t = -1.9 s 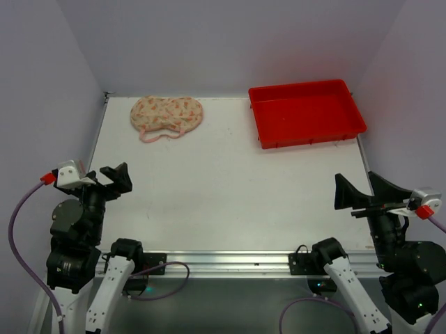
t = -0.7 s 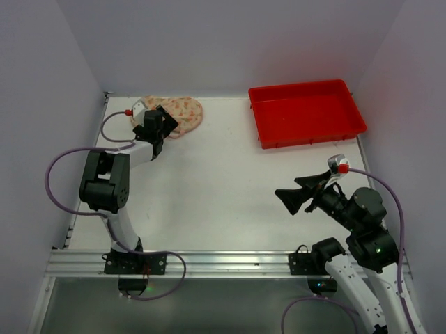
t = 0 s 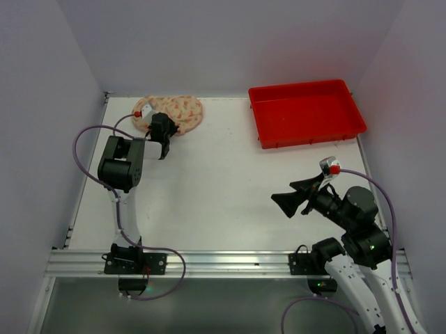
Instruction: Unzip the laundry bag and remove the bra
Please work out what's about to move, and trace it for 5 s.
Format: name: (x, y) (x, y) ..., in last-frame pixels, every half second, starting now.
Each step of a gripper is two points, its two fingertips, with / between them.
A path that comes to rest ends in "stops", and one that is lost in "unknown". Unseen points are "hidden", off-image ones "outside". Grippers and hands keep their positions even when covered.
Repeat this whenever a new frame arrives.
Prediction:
floral mesh laundry bag: (168, 115) (212, 143) (209, 174) (208, 180) (219, 180) (224, 180) (226, 179) (224, 173) stops
robot's left gripper: (173, 123)/(173, 123) (203, 145)/(203, 145) (167, 167)/(188, 165) (186, 173)/(205, 172) (201, 177)/(219, 177) (202, 173)/(221, 173) (191, 205)/(207, 205) (201, 213)/(215, 215) (205, 205)/(217, 206) (209, 203)/(218, 204) (214, 204)/(219, 205)
robot's right gripper: (272, 194)/(289, 183) (272, 194)/(289, 183) (269, 192)/(285, 182) (254, 192)/(270, 190) (233, 187)/(249, 194) (229, 185)/(241, 195) (230, 188)/(233, 191) (228, 180)/(228, 181) stops

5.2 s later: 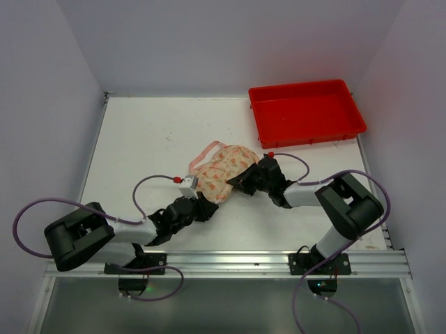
floral mesh laundry bag: (222, 171) (224, 172) (225, 173) (233, 173) (248, 173) (248, 172) (235, 170) (220, 168) (220, 169) stops
robot's left gripper: (216, 205)/(218, 205) (216, 204)/(216, 204) (201, 202)/(201, 202) (214, 206)/(214, 206) (239, 210)/(239, 210) (234, 205)/(234, 205) (209, 198)/(209, 198) (212, 203)/(212, 203) (245, 200)/(245, 200) (244, 204)/(244, 204) (221, 198)/(221, 198)
robot's right gripper: (228, 182)/(228, 182) (231, 182)/(231, 183) (235, 182)/(235, 182) (240, 178)/(256, 186) (241, 196)/(256, 208) (238, 196)/(238, 196) (228, 192)/(229, 192) (230, 176)/(243, 179) (247, 190)/(262, 201) (248, 192)/(249, 193) (250, 185)/(250, 186)

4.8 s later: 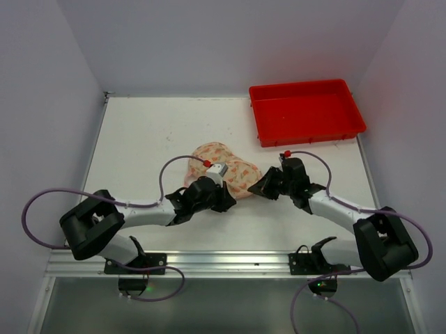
floral mesh laundry bag: (222, 171) (213, 172) (215, 183) (218, 191) (222, 189) (223, 182) (220, 176) (227, 174) stops
robot's left gripper: (235, 201)/(235, 201) (213, 198)/(213, 198) (231, 207)/(231, 207) (246, 206)/(246, 206) (240, 208)/(240, 208) (220, 203)/(220, 203) (210, 210)/(210, 210) (237, 201)/(237, 201) (236, 204)/(236, 204) (212, 205)/(212, 205) (204, 208)/(204, 208)
robot's right gripper: (249, 189)/(250, 190) (246, 181)/(246, 181) (245, 171)/(261, 180) (243, 189)/(257, 201) (243, 195)/(243, 196) (246, 183)/(247, 183) (243, 169)/(259, 179) (236, 187)/(250, 198) (235, 192)/(235, 193) (244, 180)/(244, 180) (236, 163)/(250, 169)

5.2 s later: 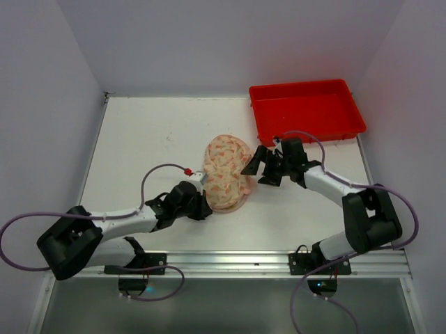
floral mesh laundry bag: (228, 173) (233, 167) (233, 164) (230, 165) (229, 164) (229, 164) (231, 165) (231, 165) (234, 167) (240, 172) (227, 175)
robot's left gripper: (211, 211)/(211, 211) (245, 206)/(245, 206) (239, 204)/(239, 204) (219, 198)/(219, 198) (217, 195)/(217, 195) (189, 181)/(206, 182) (217, 156)/(237, 159) (239, 142)/(252, 145) (240, 150)/(240, 150) (229, 142)/(229, 142) (187, 161)/(188, 161)
robot's right gripper: (242, 173)/(257, 181) (236, 189)/(250, 201) (237, 191)/(238, 192) (238, 191)/(239, 191) (237, 192)/(238, 193) (230, 202)/(248, 206) (269, 176)/(288, 183) (272, 186)/(290, 194) (270, 188)/(289, 196) (270, 189)/(289, 196) (266, 189)/(285, 194)

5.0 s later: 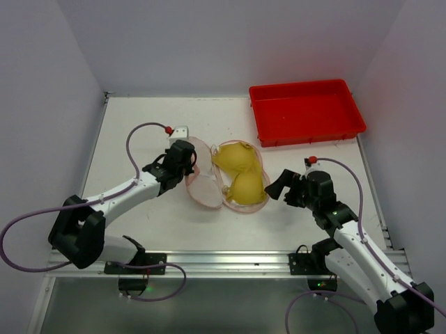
floral mesh laundry bag: (226, 175) (216, 180) stops
yellow bra: (241, 173) (241, 173) (241, 173) (241, 172) (239, 166) (244, 135) (281, 93) (317, 93) (311, 108) (286, 119) (287, 118)
robot's left gripper: (184, 163)/(186, 163) (147, 161)/(170, 157) (148, 156)/(172, 154) (150, 162)/(174, 164) (152, 167)/(175, 169) stops
robot's right gripper: (266, 189)/(284, 194) (256, 184)/(272, 188) (254, 189)/(262, 191) (253, 189)/(258, 191) (250, 176)/(250, 176) (248, 124)/(248, 124) (283, 70)/(283, 70) (323, 76)/(323, 76) (303, 103)/(303, 103) (276, 112)/(286, 127) (255, 139)/(272, 147)

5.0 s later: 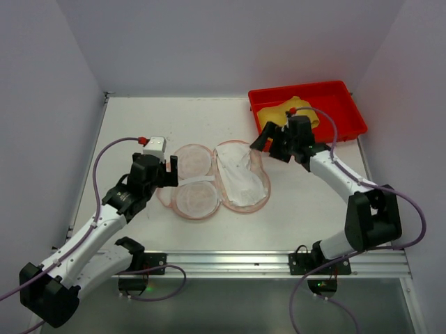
floral mesh laundry bag: (216, 180) (209, 181) stops
white bra: (240, 176) (233, 180) (230, 181) (230, 181) (230, 181) (230, 181) (231, 182) (241, 163) (268, 115) (322, 94) (321, 113)
robot's right gripper: (252, 147)/(270, 154) (230, 195)/(250, 197) (230, 194)/(251, 194) (224, 193)/(243, 190) (227, 190)/(247, 186) (228, 193)/(242, 190) (233, 192)/(234, 192) (228, 167)/(229, 167) (270, 97)/(271, 97) (327, 77)/(328, 78) (310, 107)/(312, 108)

